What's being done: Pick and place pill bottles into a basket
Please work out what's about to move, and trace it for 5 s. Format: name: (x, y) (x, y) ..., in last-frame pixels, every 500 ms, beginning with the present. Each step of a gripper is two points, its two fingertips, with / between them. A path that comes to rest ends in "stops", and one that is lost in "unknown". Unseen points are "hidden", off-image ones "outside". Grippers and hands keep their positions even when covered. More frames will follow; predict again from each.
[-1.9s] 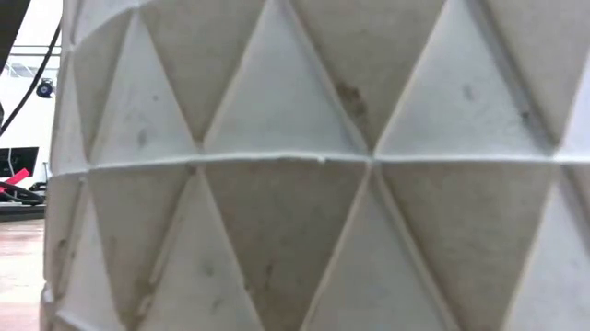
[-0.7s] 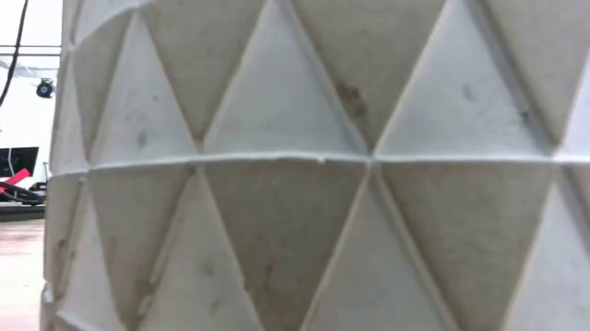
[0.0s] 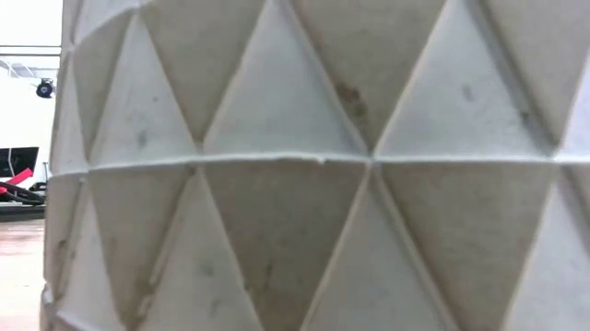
black gripper: outside outside outside outside outside (97, 106)/(143, 97) (97, 133)/(143, 124) (97, 164)/(141, 155) (98, 179)/(136, 170) (100, 173)/(131, 164) (98, 152)/(127, 143)

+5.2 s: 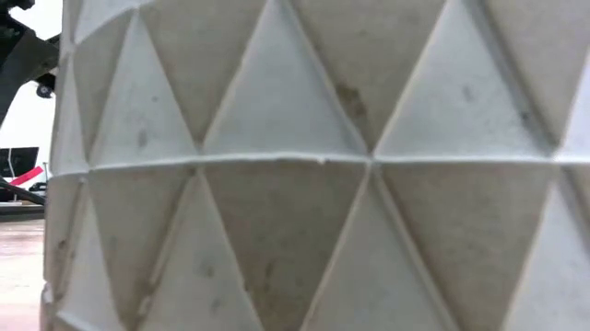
black gripper: (97, 140)/(126, 131) (66, 44)/(87, 39) outside outside outside outside outside outside outside outside outside

